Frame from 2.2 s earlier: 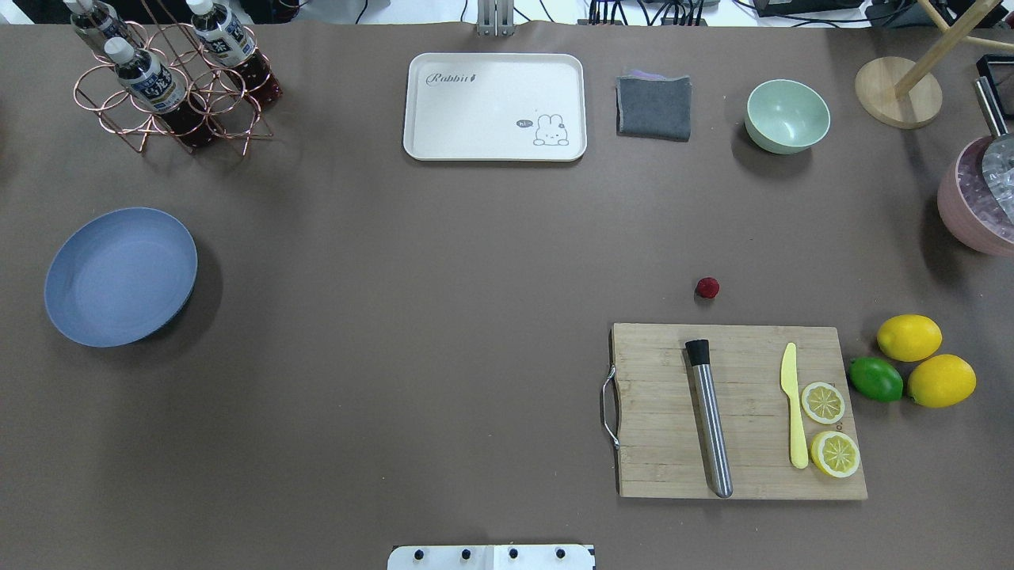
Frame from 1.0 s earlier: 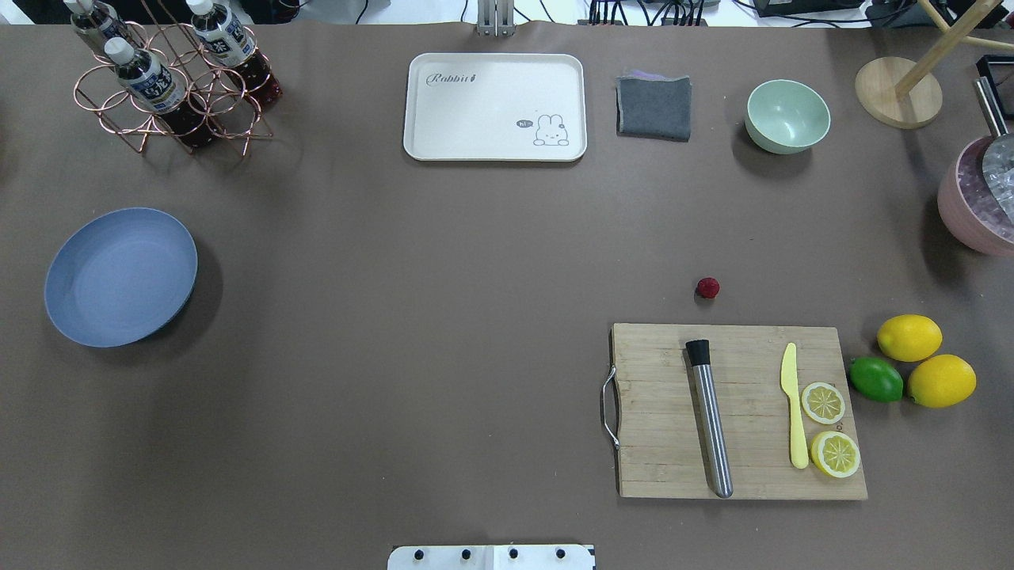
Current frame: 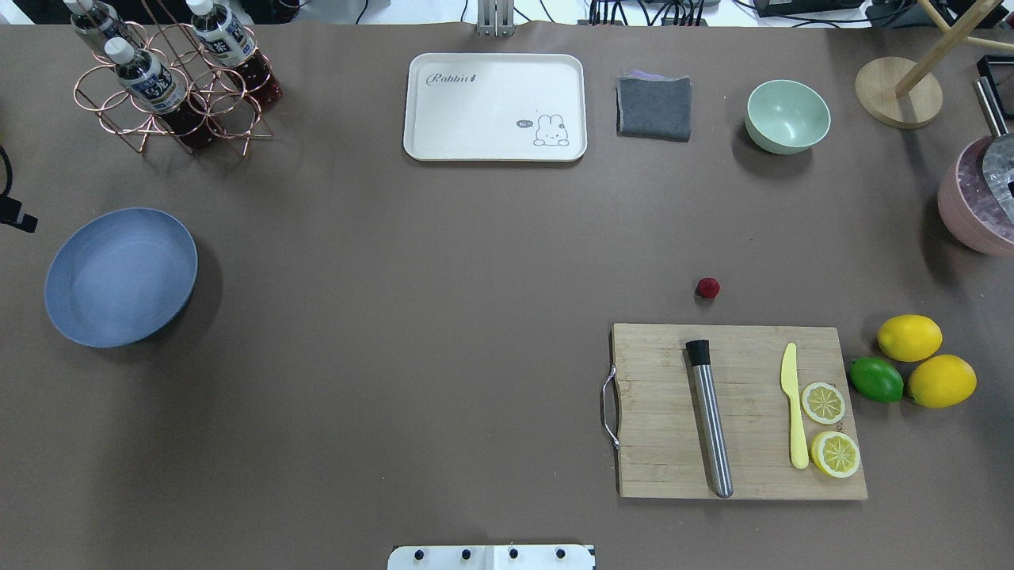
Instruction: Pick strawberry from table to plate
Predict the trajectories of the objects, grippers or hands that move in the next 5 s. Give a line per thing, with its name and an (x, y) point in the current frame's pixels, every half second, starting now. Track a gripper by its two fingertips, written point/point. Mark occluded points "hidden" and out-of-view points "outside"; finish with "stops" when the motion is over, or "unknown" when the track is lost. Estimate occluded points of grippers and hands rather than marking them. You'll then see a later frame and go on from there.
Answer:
blue plate: (120, 277) (120, 277) (120, 277) (121, 275) (139, 261) (208, 238) (346, 227) (444, 266) (482, 298) (483, 306) (483, 309)
robot's left gripper: outside/(29, 223) (14, 241)/(59, 245) (36, 248)/(73, 252) (46, 255)/(73, 258) (64, 257)/(65, 257) (135, 227)/(136, 226) (270, 245)/(272, 245) (378, 292)/(380, 291) (408, 317)/(410, 316) (402, 321)/(420, 315) (389, 323)/(428, 310)
robot's right gripper: (1012, 192)/outside (1001, 196)/outside (999, 195)/outside (999, 194)/outside (989, 183)/outside (874, 177)/(926, 180) (765, 212)/(819, 215) (708, 256)/(761, 254) (691, 288)/(742, 282) (694, 295)/(733, 290) (697, 293)/(715, 291)

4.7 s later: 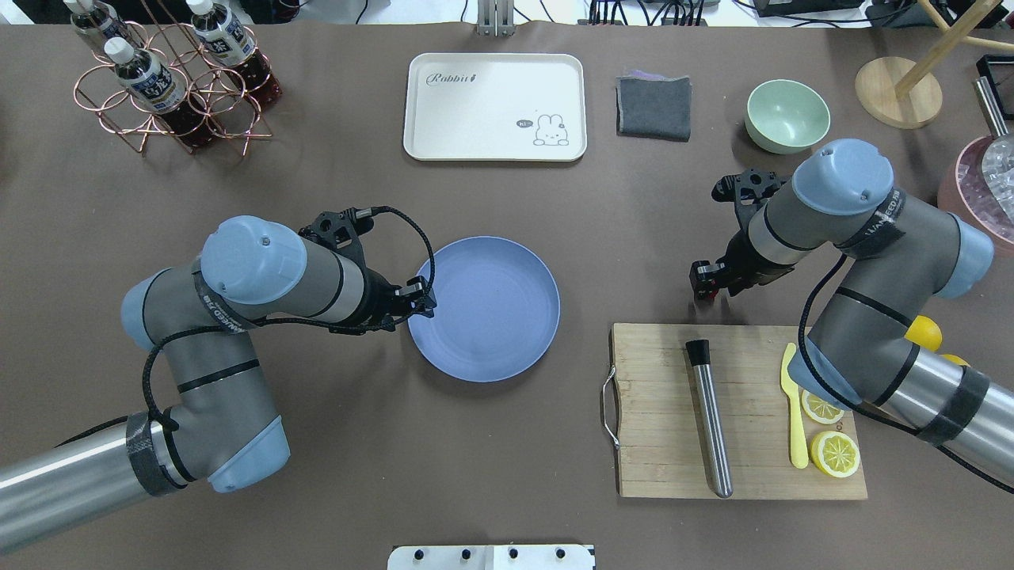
red strawberry: (707, 288) (702, 281) (645, 277) (531, 315) (496, 330) (475, 331) (468, 337) stops
robot's left gripper: (394, 323)/(427, 312) (389, 323)/(428, 310) (374, 309)/(413, 295) (285, 263)/(324, 255) (238, 240)/(279, 234) (236, 238)/(278, 232) (170, 207)/(215, 201) outside/(2, 161) outside outside outside
robot's right gripper: (697, 296)/(727, 292) (694, 290)/(712, 288) (653, 267)/(671, 265) (526, 320)/(546, 319) (471, 335)/(491, 335) (459, 317)/(506, 319) (591, 205)/(655, 212) (874, 135)/(937, 126) outside outside outside

